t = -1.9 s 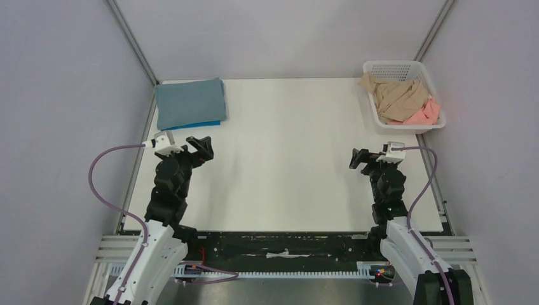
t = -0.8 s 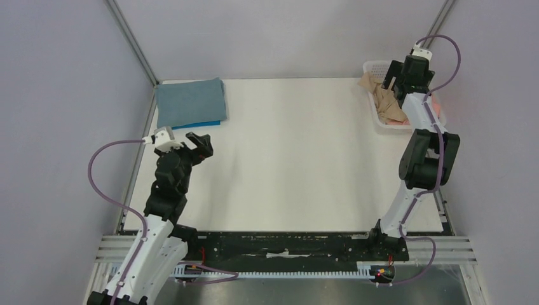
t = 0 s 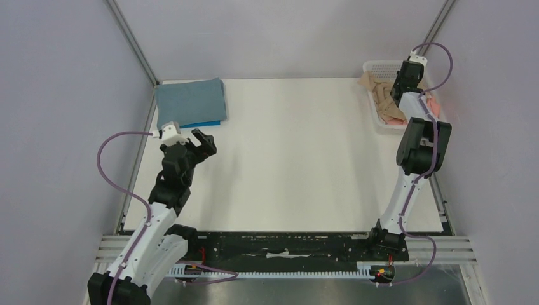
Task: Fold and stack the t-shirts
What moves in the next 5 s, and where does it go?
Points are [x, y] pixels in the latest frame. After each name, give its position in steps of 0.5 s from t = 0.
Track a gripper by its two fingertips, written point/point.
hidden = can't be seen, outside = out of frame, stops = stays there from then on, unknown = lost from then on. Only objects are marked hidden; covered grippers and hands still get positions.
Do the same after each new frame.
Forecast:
tan t-shirt: [397, 98] [397, 76] [338, 72] [305, 161] [309, 163] [312, 162] [312, 162] [312, 162] [312, 162] [312, 162] [317, 162]
robot's left gripper: [190, 145]/[211, 136] [188, 145]/[209, 136] [189, 144]/[210, 135] [192, 145]/[212, 136] [216, 166]/[234, 158] [218, 179]/[234, 171] [216, 182]/[233, 172] [216, 182]/[233, 173] [216, 183]/[233, 174] [218, 183]/[235, 174] [244, 190]/[260, 186]
robot's right gripper: [401, 91]/[402, 91] [422, 44]/[422, 44] [356, 29]/[357, 29] [331, 127]/[347, 129] [300, 167]/[316, 150] [277, 213]/[273, 188] [273, 200]/[271, 181] [272, 198]/[271, 183] [270, 194]/[271, 183] [273, 184]/[273, 184] [315, 155]/[315, 154]

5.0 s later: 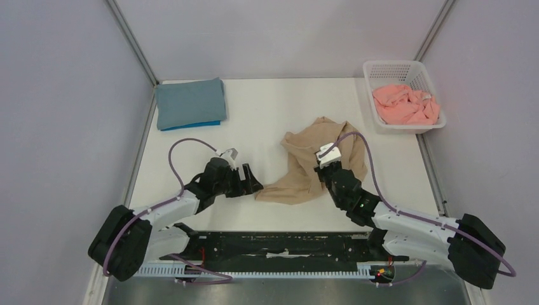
tan t-shirt: [318, 162] [322, 163] [321, 164] [309, 148] [295, 138] [295, 153] [281, 166] [286, 163] stops
robot's left gripper: [245, 190]/[262, 187] [270, 194]/[279, 195] [262, 192]/[262, 192] [227, 128]/[227, 128] [158, 91]/[158, 91] [162, 71]/[162, 71] [222, 91]/[222, 91] [227, 103]/[243, 97] [229, 141]/[247, 136] [223, 170]/[240, 162] [207, 183]/[224, 173]
robot's right gripper: [318, 154]/[318, 154] [333, 153]/[333, 153] [338, 150]/[339, 150] [368, 104]/[369, 104] [417, 55]/[418, 54] [431, 25]/[432, 25] [335, 63]/[335, 63] [324, 81]/[346, 80] [317, 117]/[340, 116] [315, 142]/[336, 140] [337, 141]/[360, 143]

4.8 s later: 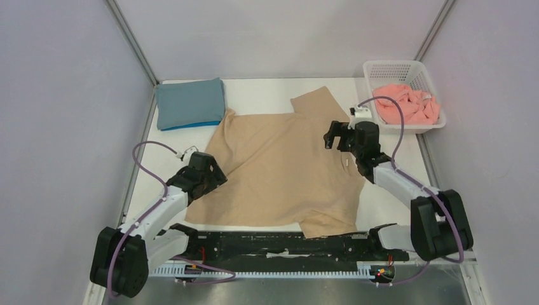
tan t-shirt: [285, 168] [285, 168] [287, 168] [289, 168] [291, 170] [292, 168] [297, 157] [299, 149] stops
robot's left gripper: [206, 189]/[223, 178] [219, 165]/[236, 156] [226, 167]/[243, 157] [227, 168]/[244, 159] [228, 165]/[245, 157] [235, 152]/[251, 143] [244, 133]/[259, 124] [243, 128]/[258, 119] [223, 158]/[241, 149] [205, 202]/[221, 191] [221, 190]/[221, 190]
robot's right gripper: [325, 136]/[347, 136] [351, 164]/[371, 168] [353, 171]/[355, 171] [367, 168]/[367, 168] [360, 164]/[386, 171] [334, 149]/[356, 152] [335, 121]/[355, 126] [330, 110]/[349, 113] [333, 135]/[356, 135] [348, 150]/[371, 155] [351, 154]/[375, 161]

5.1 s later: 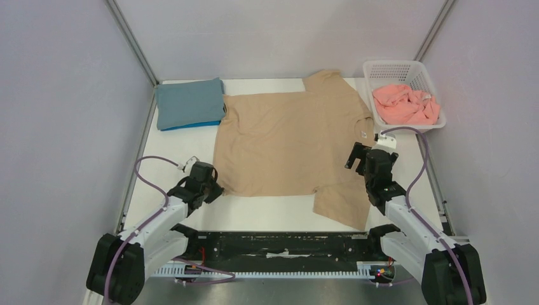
tan t-shirt: [300, 147] [300, 147] [300, 147] [300, 147] [300, 148] [298, 147] [297, 140] [296, 133] [296, 130] [296, 131] [296, 136]
robot's left gripper: [222, 190]/[222, 190] [220, 188]/[220, 188] [219, 189]/[219, 189] [219, 189]/[219, 189] [215, 196]/[215, 196] [219, 195]/[219, 195] [219, 175]/[219, 175] [218, 158]/[218, 158] [217, 149]/[217, 149] [213, 149]/[224, 138] [228, 138]/[240, 127]
robot's right gripper: [351, 155]/[375, 162] [330, 176]/[354, 175] [338, 217]/[357, 215] [345, 224]/[351, 223] [349, 225]/[350, 225] [349, 215]/[349, 215] [342, 173]/[342, 173] [353, 144]/[354, 144] [349, 132]/[350, 132] [334, 114]/[347, 113] [316, 129]/[338, 127]

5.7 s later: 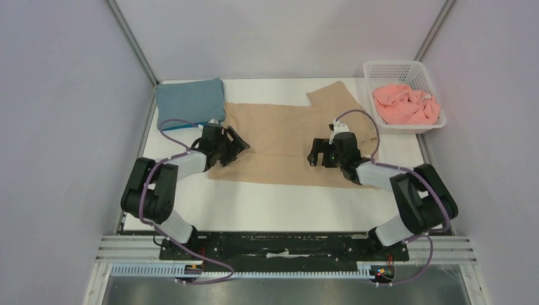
tan t-shirt: [296, 142] [295, 161] [294, 176] stops
robot's left gripper: [237, 157]/[249, 146] [219, 191]/[234, 179] [215, 198]/[230, 187] [206, 176]/[223, 163] [205, 144]/[221, 132] [210, 138]/[224, 128] [217, 132]/[225, 126] [221, 133]/[224, 131] [222, 135]/[222, 135] stops
robot's right gripper: [308, 158]/[328, 158] [308, 187]/[328, 186] [310, 194]/[330, 193] [316, 166]/[337, 167] [317, 146]/[341, 147] [320, 149]/[344, 150] [320, 162]/[341, 165] [323, 141]/[347, 145] [324, 114]/[348, 116] [318, 99]/[339, 101] [322, 111]/[332, 112]

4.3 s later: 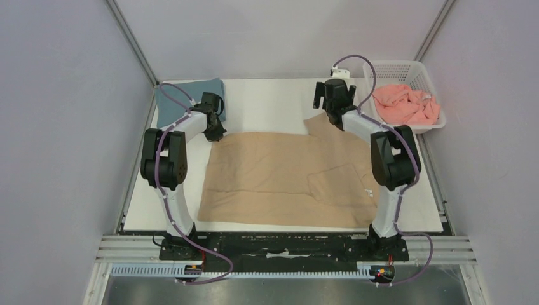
tan t-shirt: [294, 176] [294, 176] [294, 176] [294, 174] [294, 177] [294, 184] [293, 188] [291, 190] [291, 190] [286, 176] [280, 161]
robot's left gripper: [219, 139]/[219, 139] [222, 138]/[222, 138] [221, 137]/[221, 137] [220, 126]/[220, 126] [219, 142]/[219, 142] [215, 157]/[215, 157] [211, 167]/[211, 167] [203, 179]/[213, 174] [213, 173]/[229, 164] [228, 176]/[245, 169] [242, 184]/[257, 177]
robot's right gripper: [321, 99]/[343, 101] [319, 109]/[336, 110] [329, 115]/[329, 115] [326, 106]/[326, 106] [327, 128]/[327, 128] [336, 150]/[336, 150] [338, 170]/[339, 169] [330, 194]/[352, 190] [325, 185]/[348, 184] [319, 171]/[340, 177] [290, 113]/[307, 117]

